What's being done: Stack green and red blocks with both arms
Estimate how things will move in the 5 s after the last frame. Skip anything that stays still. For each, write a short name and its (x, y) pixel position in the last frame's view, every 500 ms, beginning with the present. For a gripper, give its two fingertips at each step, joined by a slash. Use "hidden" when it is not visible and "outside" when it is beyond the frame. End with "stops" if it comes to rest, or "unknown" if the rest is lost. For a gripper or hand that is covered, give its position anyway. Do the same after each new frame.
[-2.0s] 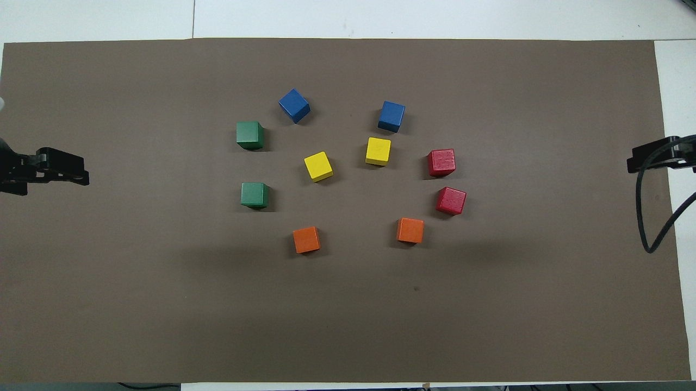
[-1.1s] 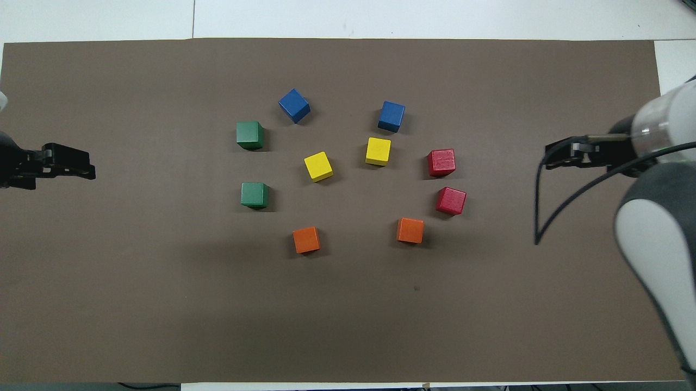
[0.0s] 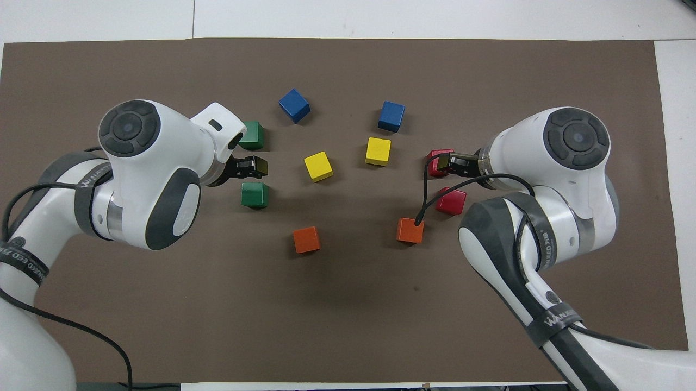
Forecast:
green block: (254, 194) (254, 194) (254, 194) (255, 194) (245, 187) (174, 168) (120, 171) (88, 183) stops
red block: (451, 201) (451, 201) (451, 201) (451, 201) (451, 201) (448, 200) (449, 200) (502, 171) (554, 154) (551, 166) (550, 172)
robot's left gripper: (259, 172)/(218, 176) (265, 182)/(227, 187) (279, 189)/(241, 193) (274, 190)/(244, 193) (254, 177)/(233, 181) (170, 161)/(148, 165) (98, 179)/(75, 181) (102, 182)/(80, 184) (99, 178)/(70, 177) (127, 135)/(84, 131) (234, 125)/(193, 125)
robot's right gripper: (490, 179)/(448, 170) (486, 188)/(446, 178) (482, 193)/(443, 183) (475, 200)/(436, 192) (473, 202)/(435, 193) (469, 203)/(434, 195) (463, 201)/(441, 196) (555, 155)/(531, 155) (564, 154)/(541, 156) (561, 164)/(538, 166) (561, 171)/(539, 172)

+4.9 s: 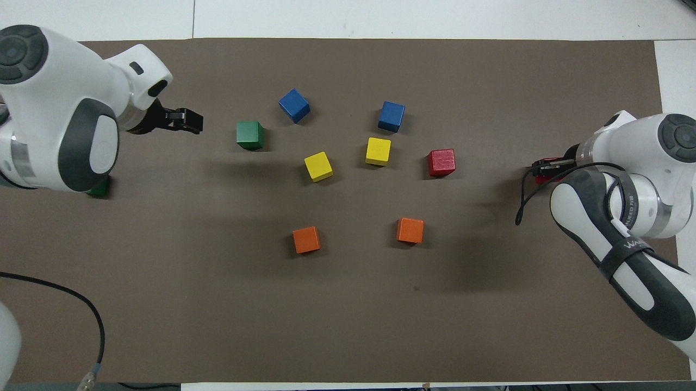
green block: (250, 135) (250, 135) (250, 135) (250, 135) (250, 135) (240, 133) (175, 123) (109, 137) (54, 168) (67, 175) (71, 177)
red block: (442, 162) (442, 162) (442, 162) (442, 162) (442, 162) (442, 162) (442, 162) (442, 162) (443, 160) (463, 146) (530, 127)
robot's left gripper: (223, 126)/(181, 125) (256, 121)/(219, 122) (258, 123)/(221, 124) (264, 130)/(229, 133) (259, 127)/(233, 129) (257, 128)/(235, 129) (171, 113)/(147, 116) (72, 153)/(47, 149) (73, 167)/(50, 162) (78, 171)/(55, 167) (80, 173)/(58, 169)
robot's right gripper: (561, 170)/(538, 171) (561, 174)/(539, 174) (574, 170)/(537, 171) (584, 139)/(538, 140) (499, 142)/(454, 139) (473, 140)/(432, 137) (467, 149)/(428, 147) (462, 160)/(424, 162) (458, 165)/(430, 167) (470, 150)/(447, 152) (541, 133)/(515, 136)

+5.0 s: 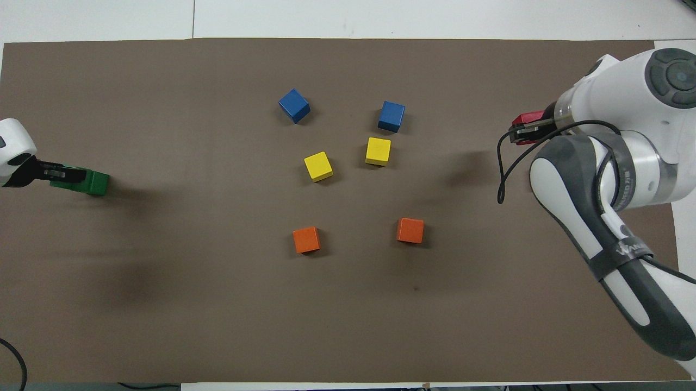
red block: (530, 127) (558, 140) (557, 155) (557, 158) (563, 160) (565, 163) (564, 166) stops
robot's left gripper: (80, 173)/(58, 169) (83, 172)/(59, 167) (87, 172)/(48, 165) (71, 160)/(31, 151) (44, 159)/outside (59, 176)/(7, 181) (54, 182)/(1, 189) (55, 186)/(0, 193) (58, 177)/outside stops
robot's right gripper: (541, 133)/(515, 136) (574, 147)/(550, 151) (568, 163)/(545, 166) (570, 165)/(547, 167) (579, 165)/(555, 166) (574, 169)/(551, 170) (574, 172)/(550, 173) (574, 173)/(550, 174) (582, 173)/(545, 174) (587, 169)/(546, 171) (589, 161)/(542, 162)

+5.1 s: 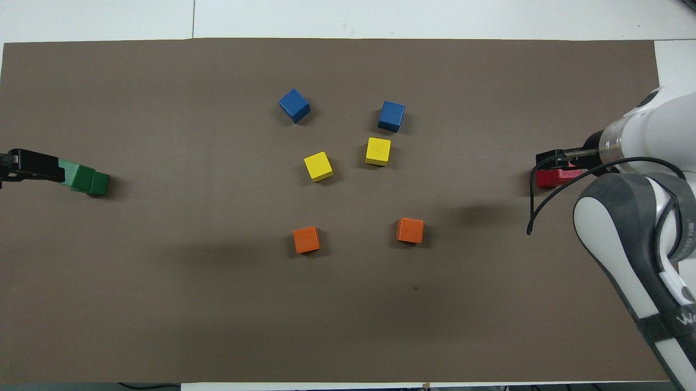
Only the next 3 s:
robot's right gripper: (591, 162)/(543, 164) (638, 192)/(580, 194) (650, 181)/(590, 182) (656, 173)/(596, 173) (665, 172)/(605, 171) stops

